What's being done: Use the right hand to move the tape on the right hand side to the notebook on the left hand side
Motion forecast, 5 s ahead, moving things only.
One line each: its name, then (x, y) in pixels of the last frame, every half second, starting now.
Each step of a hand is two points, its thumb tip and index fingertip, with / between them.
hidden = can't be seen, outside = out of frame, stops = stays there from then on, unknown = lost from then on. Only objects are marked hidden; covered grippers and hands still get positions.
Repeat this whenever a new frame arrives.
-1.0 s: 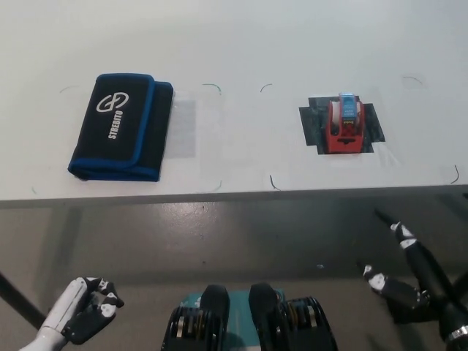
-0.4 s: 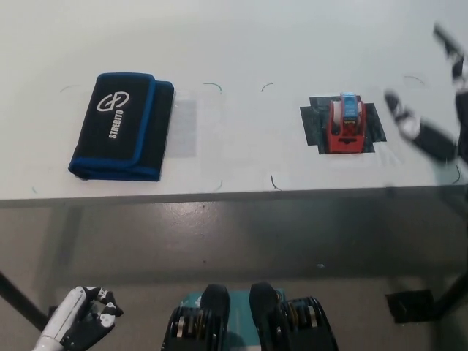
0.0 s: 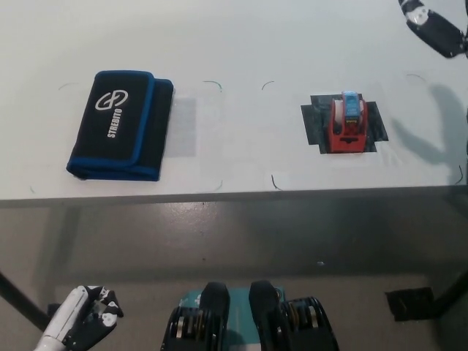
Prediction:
red tape dispenser: (346, 124) (346, 124) (346, 124) (346, 124) (347, 125) (326, 125) (313, 127) (294, 126) (265, 127) (225, 135) (211, 137)
left robot hand: (121, 315)/(113, 295) (124, 316)/(113, 296) (122, 320)/(113, 298) (124, 312)/(113, 293) (121, 316)/(113, 294) (124, 305)/(116, 284) (125, 305)/(116, 284) (129, 302)/(118, 284) (136, 299)/(126, 281) (146, 286)/(135, 273) (148, 286)/(137, 270)
right robot hand: (396, 0)/(448, 0) (373, 1)/(420, 0) (344, 54)/(383, 23) (353, 105)/(381, 79) (351, 108)/(379, 84) (314, 110)/(342, 85) (294, 117)/(329, 90) (268, 120)/(304, 92) (236, 121)/(268, 95) (197, 129)/(227, 102) (184, 135)/(211, 107)

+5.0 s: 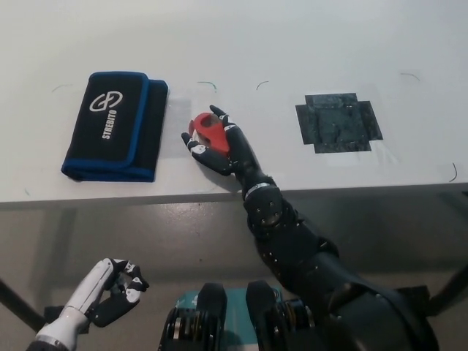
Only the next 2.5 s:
left robot hand: (148, 286)/(137, 270) (143, 290)/(133, 273) (143, 292)/(134, 274) (136, 291)/(126, 272) (128, 297)/(118, 280) (126, 301)/(117, 282)
right robot hand: (184, 135)/(211, 107) (224, 115)/(255, 82) (304, 170)/(343, 123) (344, 281)/(382, 213) (339, 300)/(371, 228) (336, 303)/(365, 229)

